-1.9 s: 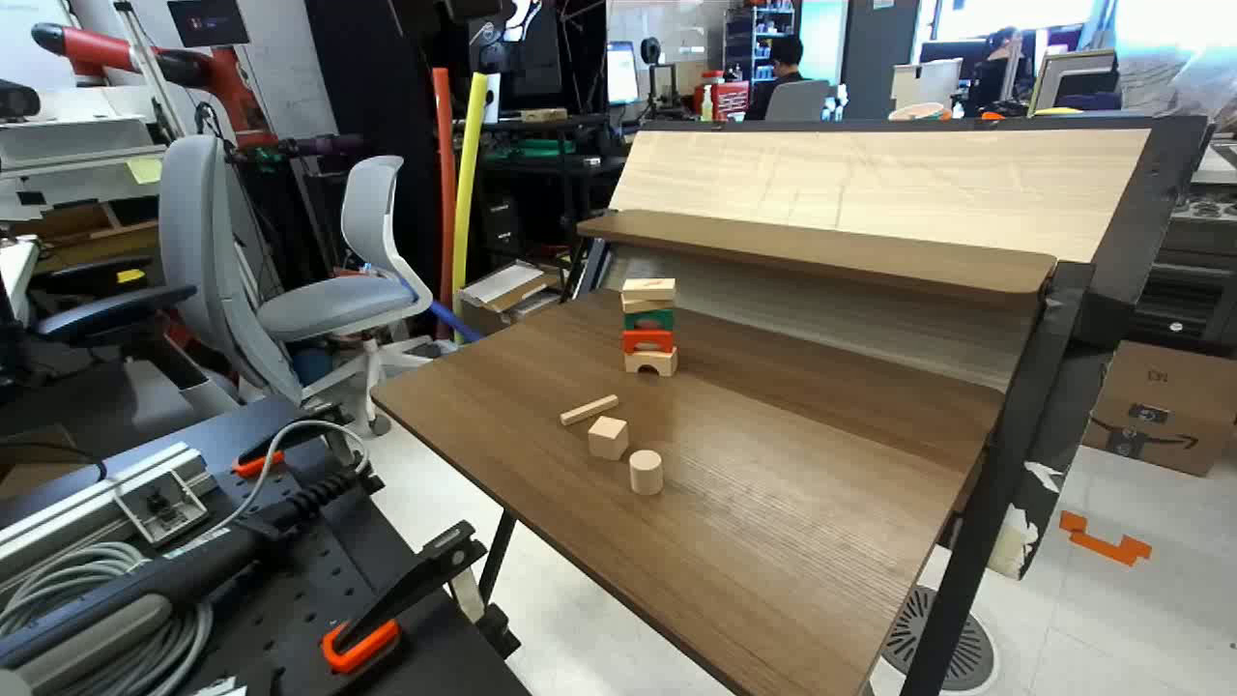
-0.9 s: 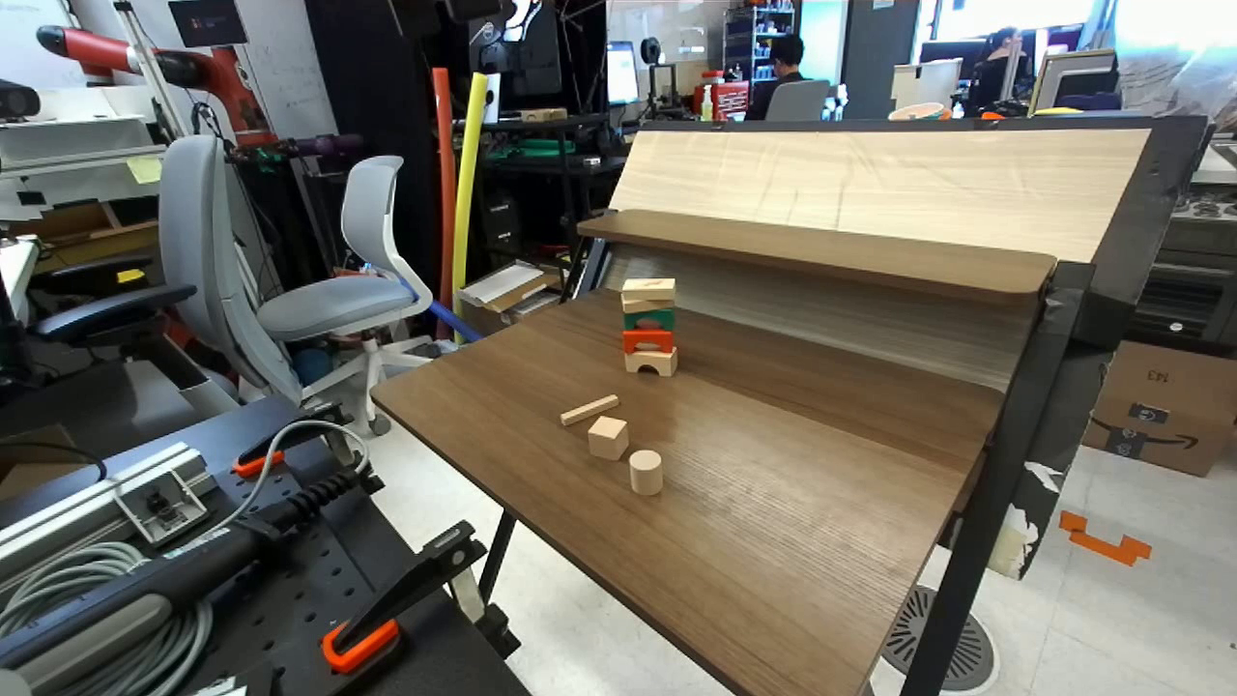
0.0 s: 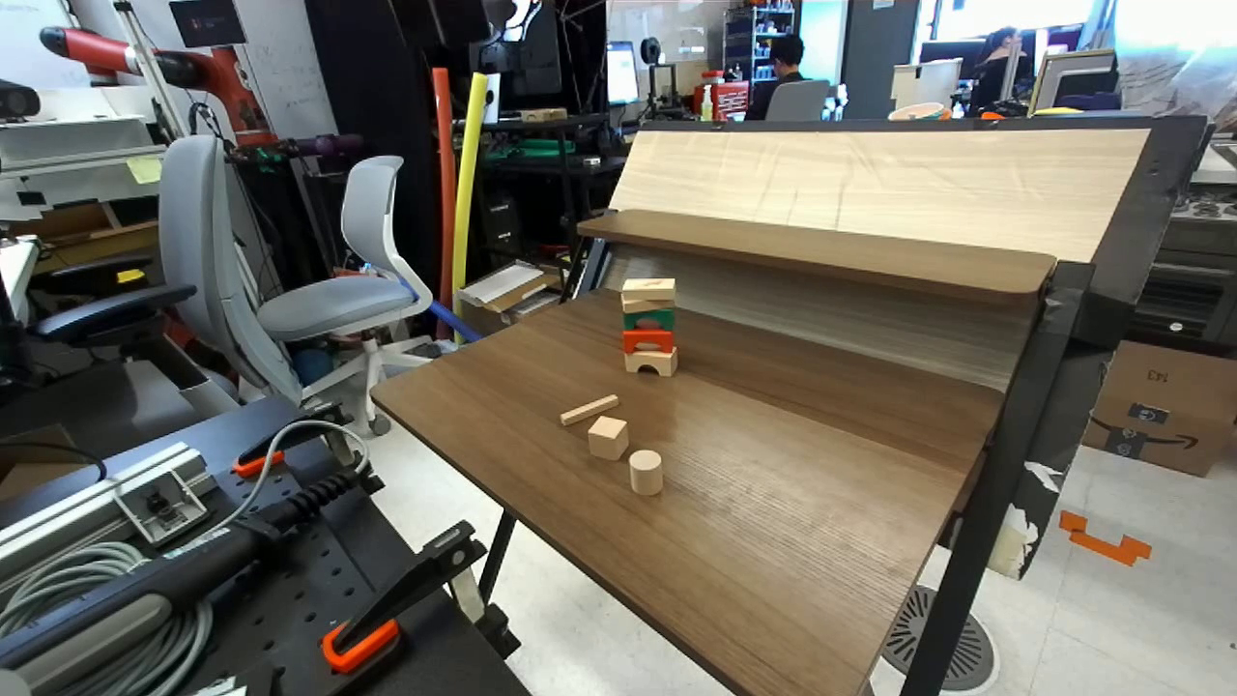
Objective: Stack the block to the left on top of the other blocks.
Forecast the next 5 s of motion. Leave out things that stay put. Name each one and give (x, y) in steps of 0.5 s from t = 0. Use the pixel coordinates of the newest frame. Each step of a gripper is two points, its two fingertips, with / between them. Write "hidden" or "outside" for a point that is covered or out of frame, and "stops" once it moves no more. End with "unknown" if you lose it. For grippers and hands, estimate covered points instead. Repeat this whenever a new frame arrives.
gripper: (471, 38)/(429, 44) (530, 232)/(531, 193) (600, 364)/(623, 317) (607, 419)/(652, 376) (581, 441)/(633, 406) (571, 440)/(620, 406) (560, 448)/(610, 420) (568, 445)/(596, 433) (610, 423)/(638, 397) (647, 424)/(654, 386) (633, 439)/(634, 394)

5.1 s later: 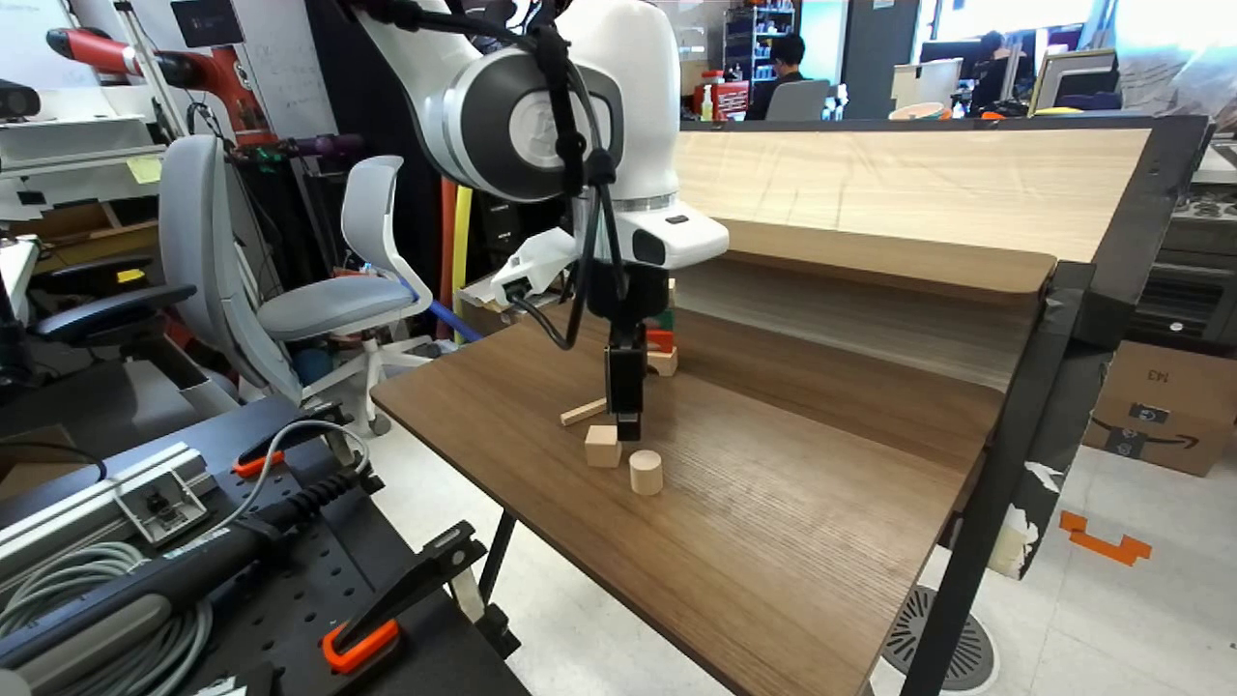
wooden cube block: (603, 447) (603, 447) (603, 447) (603, 447) (604, 447) (604, 426) (600, 323) (599, 221) (619, 208) (636, 226) (648, 248)
gripper: (628, 437)/(629, 392) (602, 429)/(606, 382) (600, 441)/(606, 392) (597, 454)/(609, 403) (595, 464)/(609, 418) (602, 454)/(608, 435) (602, 357)/(610, 343) (593, 222)/(603, 212) (616, 211)/(628, 202) (639, 237)/(649, 228) (653, 257)/(662, 249)

